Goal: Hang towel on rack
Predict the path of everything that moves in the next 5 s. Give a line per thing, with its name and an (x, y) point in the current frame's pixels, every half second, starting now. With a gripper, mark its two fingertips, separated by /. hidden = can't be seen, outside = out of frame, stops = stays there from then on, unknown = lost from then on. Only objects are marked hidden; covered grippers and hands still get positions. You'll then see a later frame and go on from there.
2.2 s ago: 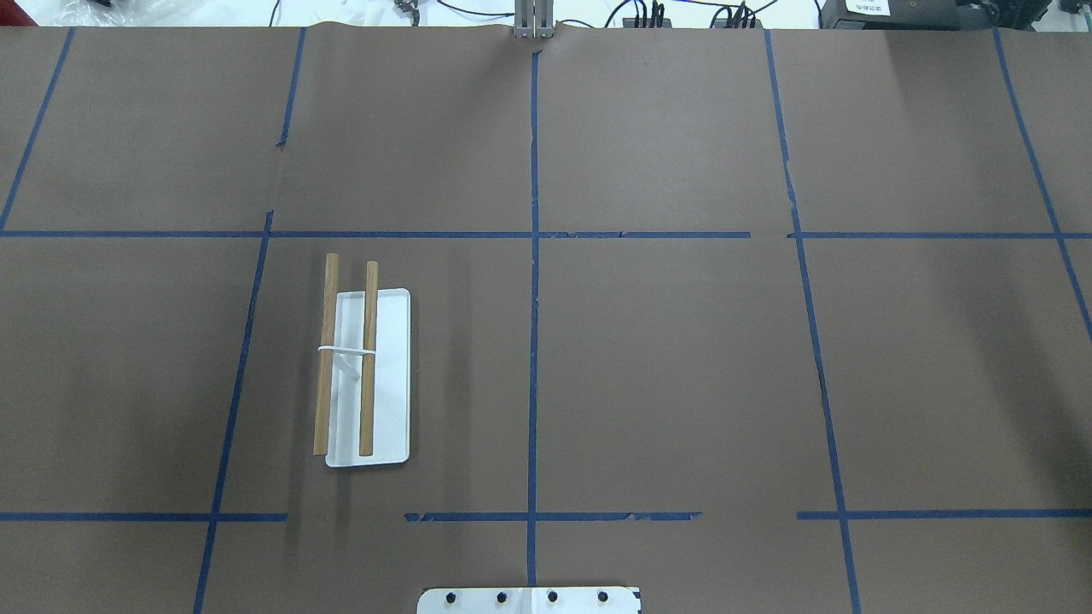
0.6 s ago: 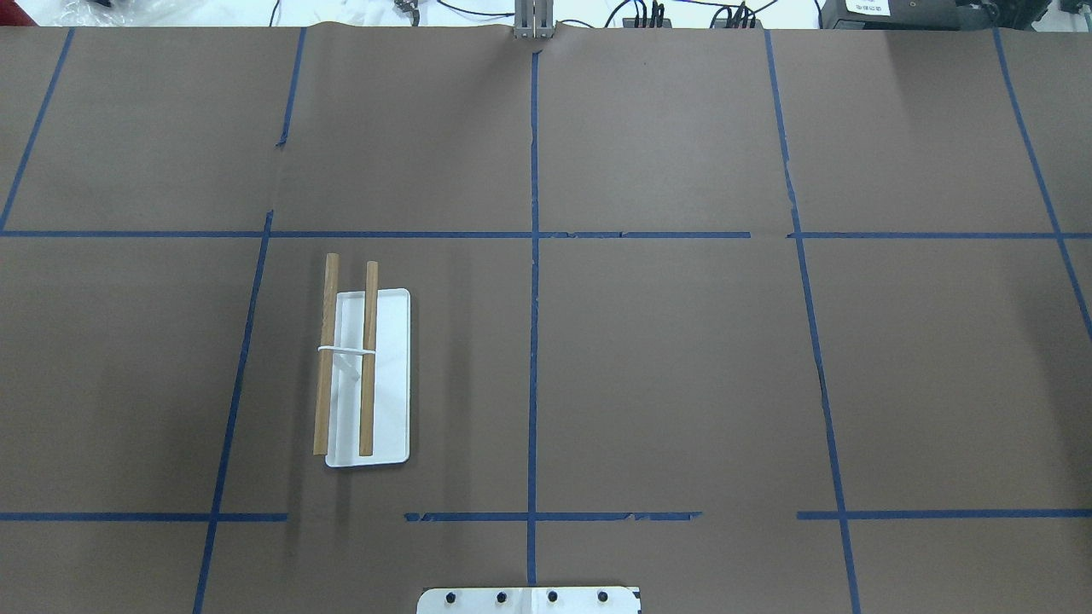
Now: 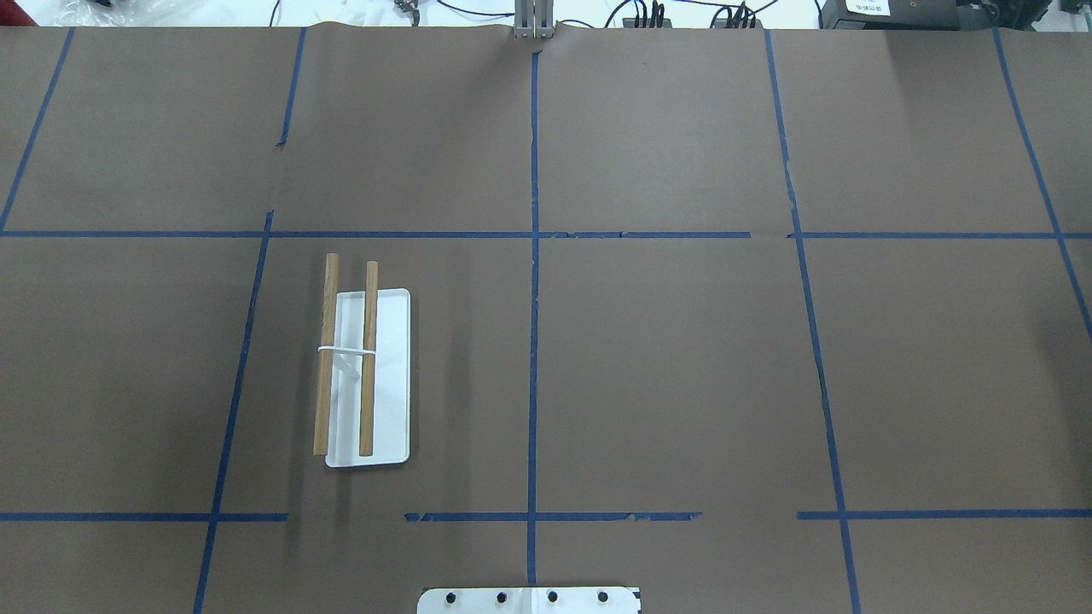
purple towel: hidden hidden hidden hidden hidden (1085, 256) (1058, 277) (925, 287) (741, 306) (625, 329) (562, 346)
robot's left gripper: outside outside outside outside outside outside outside outside outside/(42, 122) (240, 161)/(290, 117) (418, 228)/(471, 171)
robot's right gripper: outside outside outside outside outside outside outside (982, 245)/(984, 245) (766, 258)/(768, 258) (623, 292)/(626, 292) (564, 306)/(567, 305)

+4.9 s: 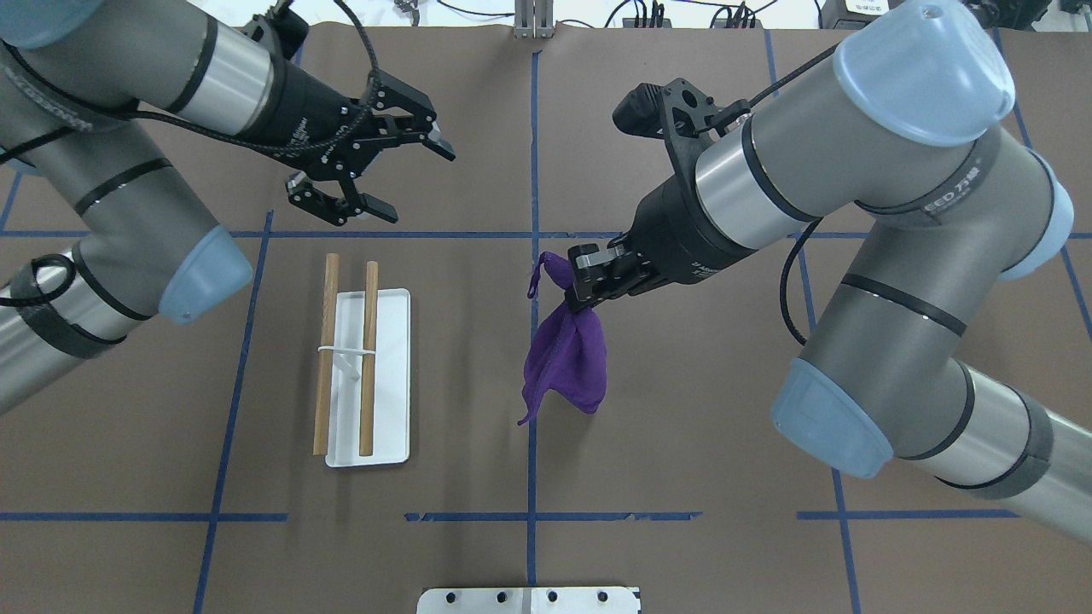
purple towel: (563, 346) (556, 345) (549, 344) (542, 343) (542, 342) (502, 337) (427, 347) (371, 345) (332, 344) (355, 350) (367, 353)
robot's left gripper: (396, 214)/(449, 158) (463, 270)/(517, 207) (501, 294)/(551, 236) (521, 289)/(549, 258) (537, 275)/(538, 274) (516, 277)/(517, 276) (400, 283)/(401, 282) (272, 314)/(272, 313) (181, 311)/(182, 310) (160, 319)/(179, 302) (73, 297)/(121, 278)
robot's right gripper: (572, 304)/(575, 304) (547, 300)/(551, 300) (541, 301)/(544, 300) (540, 301)/(543, 301) (541, 302)/(548, 301) (576, 309)/(632, 300) (733, 277)/(800, 279) (864, 233)/(931, 250) (947, 221)/(1017, 236) (1014, 217)/(1086, 227) outside

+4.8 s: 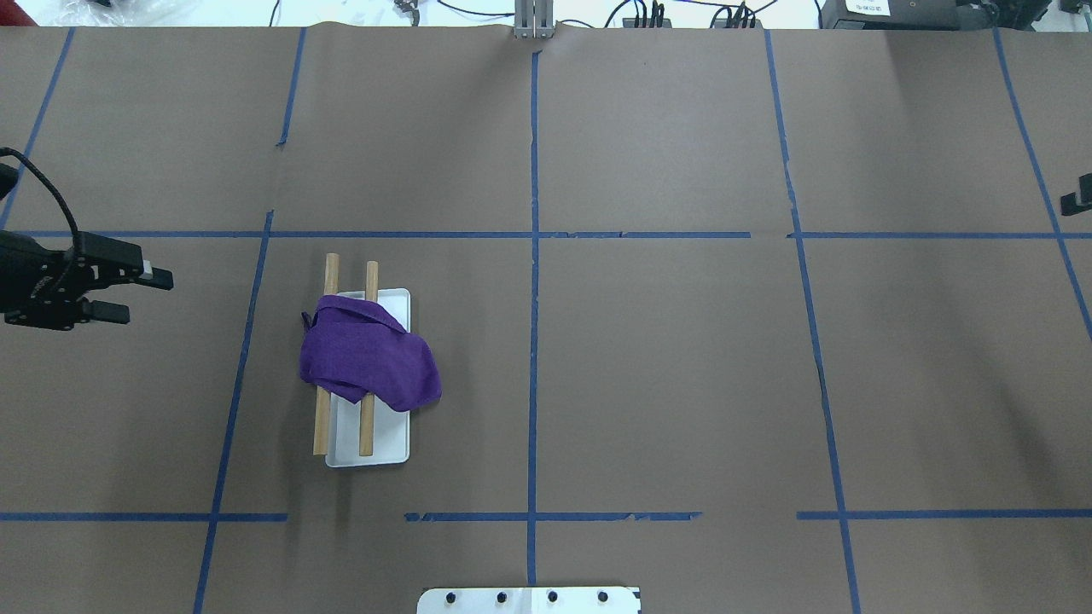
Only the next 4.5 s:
robot's left gripper: (132, 315)/(169, 287) outside/(25, 271) outside outside outside outside outside outside outside outside
robot's right gripper: (1068, 208)/outside outside outside outside outside outside outside outside stops

